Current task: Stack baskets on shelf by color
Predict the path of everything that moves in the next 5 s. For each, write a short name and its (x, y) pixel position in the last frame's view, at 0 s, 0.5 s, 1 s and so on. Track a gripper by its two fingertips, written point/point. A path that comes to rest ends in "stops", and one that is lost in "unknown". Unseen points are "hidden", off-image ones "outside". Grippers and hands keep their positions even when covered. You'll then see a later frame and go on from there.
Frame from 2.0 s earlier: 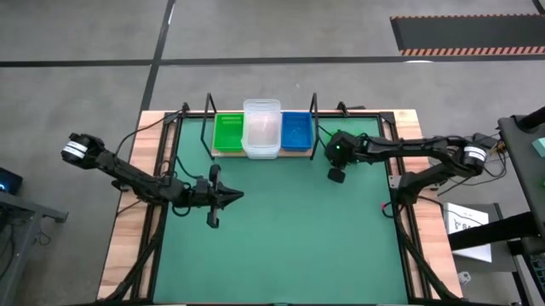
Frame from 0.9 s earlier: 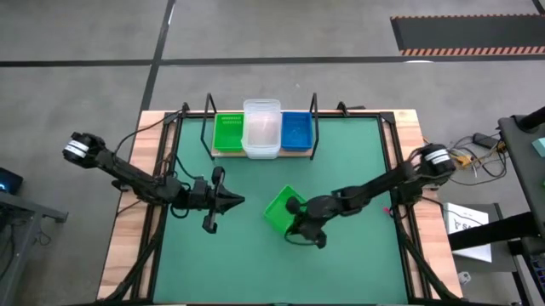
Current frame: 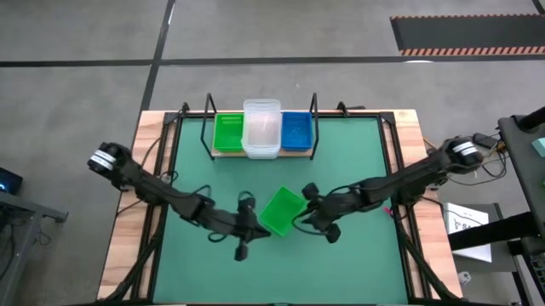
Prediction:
green plastic basket: (283, 211) (283, 211) (284, 210) (280, 204) (268, 190) (249, 168) (215, 125) (221, 122) (225, 124) stops
robot's left gripper: (269, 235)/(269, 235) (276, 227)/(275, 236) (279, 226)/(278, 234) (282, 233)/(281, 233) (281, 231)/(281, 231) (254, 193)/(254, 193) (228, 144)/(228, 144) (233, 140)/(233, 140) stops
robot's right gripper: (299, 223)/(297, 219) (307, 213)/(306, 209) (309, 210)/(309, 206) (309, 208)/(308, 205) stops

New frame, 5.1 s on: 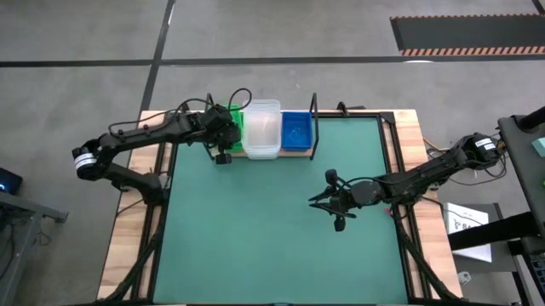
robot's left gripper: (237, 138)/(237, 141) (236, 134)/(236, 138) (235, 139)/(235, 142) (234, 140)/(234, 140) (234, 141)/(234, 142) (233, 138)/(234, 145) (256, 165)/(256, 165) (252, 148)/(252, 148) (258, 187)/(258, 187) (235, 192)/(235, 192) (219, 189)/(219, 189)
robot's right gripper: (309, 204)/(308, 201) (309, 204)/(308, 201) (309, 204)/(308, 201) (309, 205)/(308, 201) (309, 204)/(308, 201) (309, 205)/(309, 202) (309, 205)/(309, 202) (309, 205)/(308, 202) (312, 206)/(311, 203) (320, 187)/(320, 184) (335, 178)/(335, 174)

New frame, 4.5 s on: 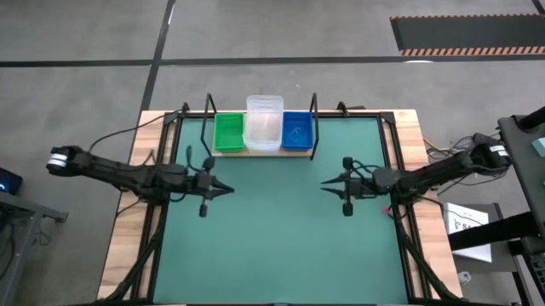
robot's left gripper: (235, 192)/(235, 192) (219, 189)/(219, 189) (212, 184)/(212, 184) (214, 185)/(214, 185) (217, 187)/(217, 187) (219, 189)/(219, 189) stops
robot's right gripper: (320, 187)/(320, 184) (335, 178)/(335, 174) (346, 178)/(346, 178) (348, 179)/(348, 179) (345, 181)/(345, 181) stops

